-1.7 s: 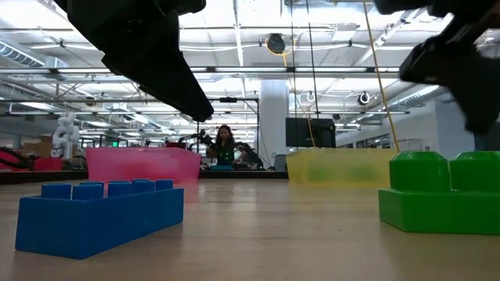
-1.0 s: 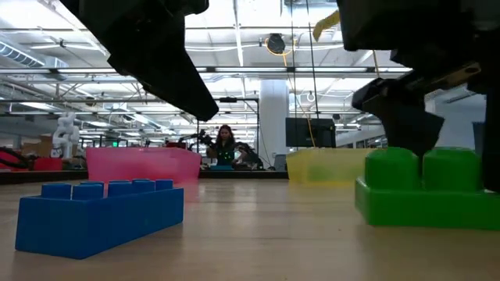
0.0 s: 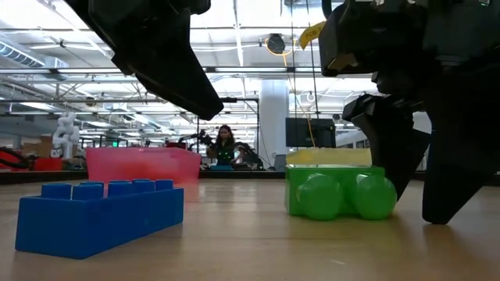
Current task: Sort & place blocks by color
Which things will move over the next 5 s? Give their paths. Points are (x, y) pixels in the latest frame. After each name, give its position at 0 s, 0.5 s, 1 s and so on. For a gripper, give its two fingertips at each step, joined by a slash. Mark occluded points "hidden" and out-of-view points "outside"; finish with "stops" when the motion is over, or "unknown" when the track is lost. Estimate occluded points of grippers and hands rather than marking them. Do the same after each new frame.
green toy block: (341, 192) (341, 192) (341, 192) (341, 192) (326, 175) (311, 158) (308, 72) (339, 103) (352, 172) stops
robot's left gripper: (215, 115)/(221, 109) (214, 116)/(221, 110) (214, 116)/(220, 110) (212, 117)/(218, 112) (209, 120)/(214, 116) (209, 120)/(215, 116) (208, 121)/(213, 117) (205, 124)/(209, 121) (205, 124)/(209, 120) (187, 132)/(186, 113) (124, 90)/(119, 21)
robot's right gripper: (427, 241)/(391, 220) (426, 239)/(401, 225) (375, 119)/(353, 124) (357, 171)/(320, 168) (352, 213)/(328, 203) (322, 179)/(315, 173) (309, 79)/(312, 76) (339, 103)/(342, 99) (339, 127)/(347, 118) (325, 114)/(338, 117) (302, 56)/(302, 76)

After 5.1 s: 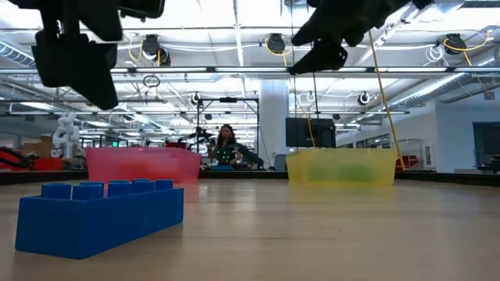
long blue toy block: (100, 217) (100, 217) (100, 217) (83, 203) (56, 199) (36, 207) stops
robot's left gripper: (115, 103)/(115, 39) (109, 146)/(131, 77) (102, 169)/(129, 136) (105, 225)/(133, 221) (129, 212)/(143, 217) (130, 186)/(131, 186) (121, 107)/(87, 78) (91, 88)/outside (105, 161)/outside (104, 190)/outside (76, 203)/(14, 216)
robot's right gripper: (296, 48)/(296, 71) (306, 62)/(301, 91) (326, 15)/(308, 56) outside/(313, 45) (336, 2)/(313, 46) (337, 4)/(314, 47) (341, 15)/(317, 56) (340, 14)/(317, 55) (341, 15)/(317, 57) (342, 18)/(318, 58) (344, 23)/(320, 62)

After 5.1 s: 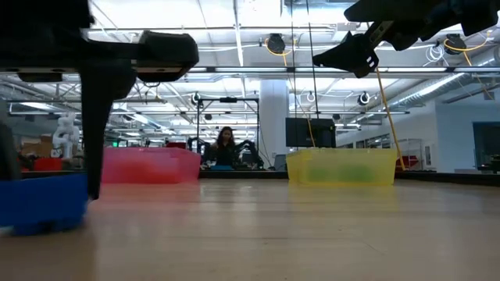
long blue toy block: (35, 204) (235, 96) (291, 64) (346, 32) (367, 12) (362, 8) (358, 14) (390, 20) (422, 25) hidden hidden
robot's left gripper: (90, 199)/(33, 212) (241, 103)/(236, 106) (362, 19)/outside (371, 24)/(384, 2) (377, 12)/outside (373, 20)/outside (361, 37)/(366, 9) (340, 80)/(358, 19) (294, 83)/(306, 40) (315, 57)/(331, 31) (313, 45)/(324, 14)
robot's right gripper: (344, 23)/(320, 62) outside/(332, 24) outside/(345, 1) outside/(352, 7) outside/(366, 7) outside outside (387, 0)/(370, 3) (421, 3)/(403, 9) outside outside

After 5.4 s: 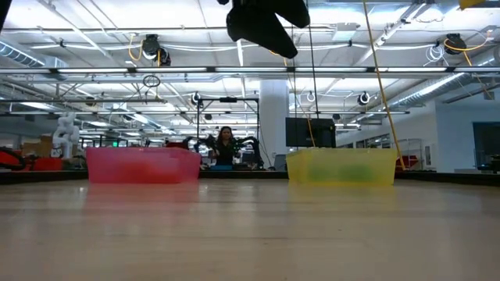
robot's left gripper: (296, 53)/(306, 25) (279, 66)/(287, 42) (311, 52)/(325, 33) (323, 36)/(345, 21) (263, 19)/outside (239, 52)/(247, 24) (229, 43)/(232, 18) (240, 58)/(244, 35) (230, 57)/(230, 57) (181, 57)/(181, 57) (141, 74)/(141, 74)
robot's right gripper: outside outside outside/(496, 15) (399, 4)/(377, 29) (392, 42)/(374, 61) (362, 39)/(351, 55) (370, 16)/(356, 32) (364, 36)/(355, 46) (370, 51)/(369, 52) (389, 56)/(389, 56) (410, 54)/(410, 54)

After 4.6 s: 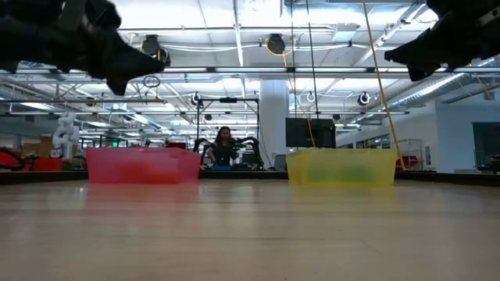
robot's left gripper: (167, 63)/(167, 63) (136, 74)/(136, 74) (128, 71)/(128, 70) (129, 72)/(129, 72) (120, 84)/(120, 83) (120, 72)/(120, 72) (121, 90)/(121, 90) (119, 73)/(119, 73) stops
robot's right gripper: (392, 52)/(392, 52) (419, 58)/(419, 58) (426, 40)/(426, 40) (409, 57)/(409, 57) (405, 72)/(405, 72) (404, 75)/(404, 75) (403, 81)/(403, 81) (404, 82)/(404, 82) (403, 79)/(403, 79) (402, 71)/(402, 71) (402, 71)/(402, 71)

